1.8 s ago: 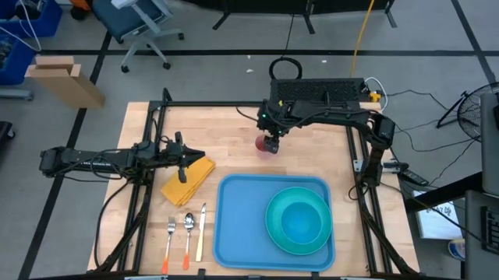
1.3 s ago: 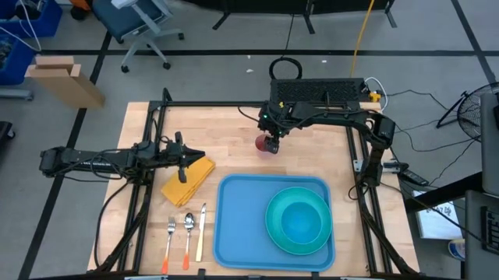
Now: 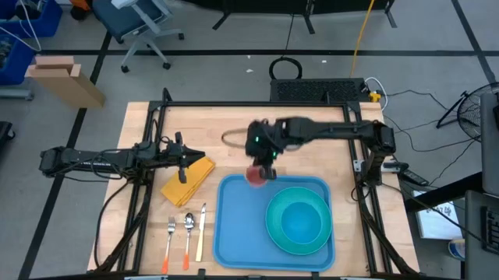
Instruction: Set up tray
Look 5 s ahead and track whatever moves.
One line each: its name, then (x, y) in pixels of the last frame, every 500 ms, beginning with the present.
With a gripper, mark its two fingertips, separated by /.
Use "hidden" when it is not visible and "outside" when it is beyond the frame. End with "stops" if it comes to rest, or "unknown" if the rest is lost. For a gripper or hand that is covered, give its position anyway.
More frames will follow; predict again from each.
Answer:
pink cup: (256, 176) (259, 191) stops
robot's left gripper: (205, 153)/(206, 155) (205, 153)/(206, 155) (205, 153)/(206, 155) (205, 153)/(206, 155) (205, 153)/(206, 155) (206, 155)/(206, 156) (205, 155)/(206, 156) (201, 143)/(202, 144) (201, 141)/(206, 146) (186, 141)/(196, 152) (188, 146)/(196, 155)
robot's right gripper: (255, 163)/(255, 163) (256, 179)/(256, 179) (258, 181)/(258, 181) (259, 181)/(259, 179) (263, 172)/(263, 165) (291, 166)/(290, 165) (312, 151)/(312, 151) (309, 150)/(309, 150) (309, 153)/(309, 153) (309, 159)/(309, 159) (309, 161)/(309, 161)

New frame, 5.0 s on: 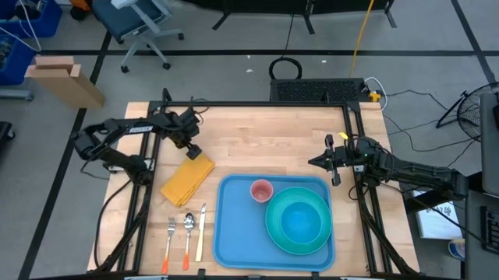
yellow napkin: (188, 180) (188, 180) (188, 180) (188, 180) (188, 180) (190, 179) (205, 172) (220, 164) (233, 195) (246, 236) (236, 229)
robot's left gripper: (188, 146)/(196, 155) (194, 148)/(200, 157) (192, 148)/(197, 158) (191, 149)/(197, 158) (194, 151)/(198, 159) (196, 155)/(196, 155) (207, 143)/(207, 144) (219, 149)/(219, 149) (229, 198)/(229, 198) (239, 231)/(239, 232) (230, 224)/(230, 224)

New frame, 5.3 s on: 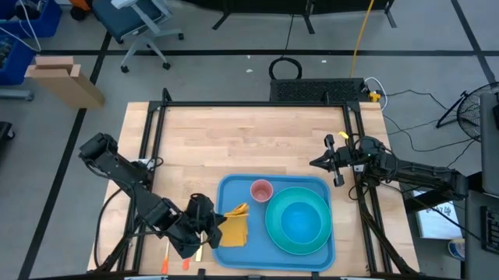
yellow napkin: (232, 227) (231, 219) (231, 214) (231, 212) (231, 212) (231, 212) (231, 212) (231, 212) (232, 215) (234, 223) (236, 229)
robot's left gripper: (227, 218)/(227, 218) (227, 206)/(227, 206) (227, 195)/(227, 195) (217, 185)/(221, 191) (234, 218)/(236, 228) (245, 227)/(246, 237) (242, 232)/(246, 248) (240, 224)/(243, 237) (243, 236)/(243, 237) (245, 250)/(245, 251) (248, 246)/(249, 262)

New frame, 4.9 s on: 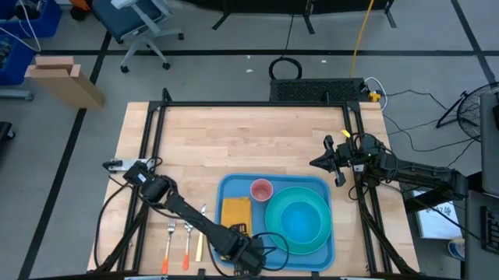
robot's left gripper: (246, 248)/(247, 262) (239, 236)/(241, 247) (246, 237)/(246, 238) (272, 197)/(272, 197) (205, 150)/(205, 150) (214, 189)/(214, 189) (199, 215)/(199, 215) (177, 246)/(177, 246) (168, 241)/(174, 243) (164, 236)/(174, 241) (164, 235)/(172, 239)

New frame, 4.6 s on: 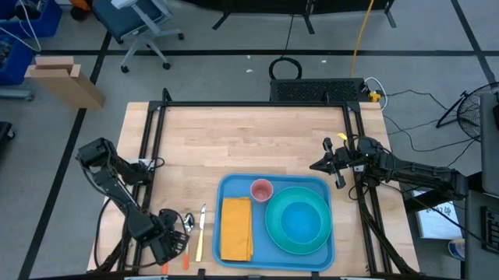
orange-handled fork: (168, 245) (166, 244) (167, 242) (184, 232) (222, 223) (239, 227) (245, 229) stops
robot's left gripper: (164, 236)/(175, 241) (164, 236)/(171, 239) (167, 237)/(168, 237) (182, 224)/(183, 224) (227, 213)/(228, 214) (247, 223)/(248, 223) (246, 221)/(247, 221) (246, 221)/(246, 221) (244, 219)/(248, 220) (206, 202)/(210, 205) (238, 169)/(239, 175)

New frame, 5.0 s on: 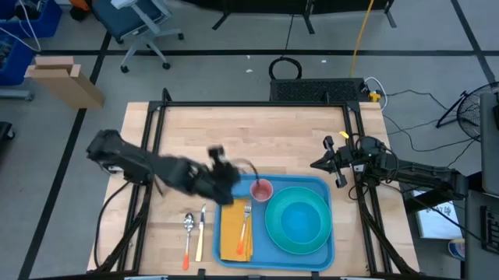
orange-handled spoon: (188, 241) (188, 241) (188, 241) (188, 241) (188, 241) (188, 241) (191, 236) (200, 228) (227, 219) (233, 226) (236, 229)
robot's left gripper: (238, 169)/(239, 175) (191, 176)/(195, 177) (186, 216)/(190, 217) (186, 234)/(197, 238) (179, 238)/(195, 242) (181, 234)/(192, 237) (189, 236)/(190, 237) (193, 227)/(194, 227) (228, 213)/(228, 213) (236, 222)/(237, 222) (239, 224)/(239, 224)

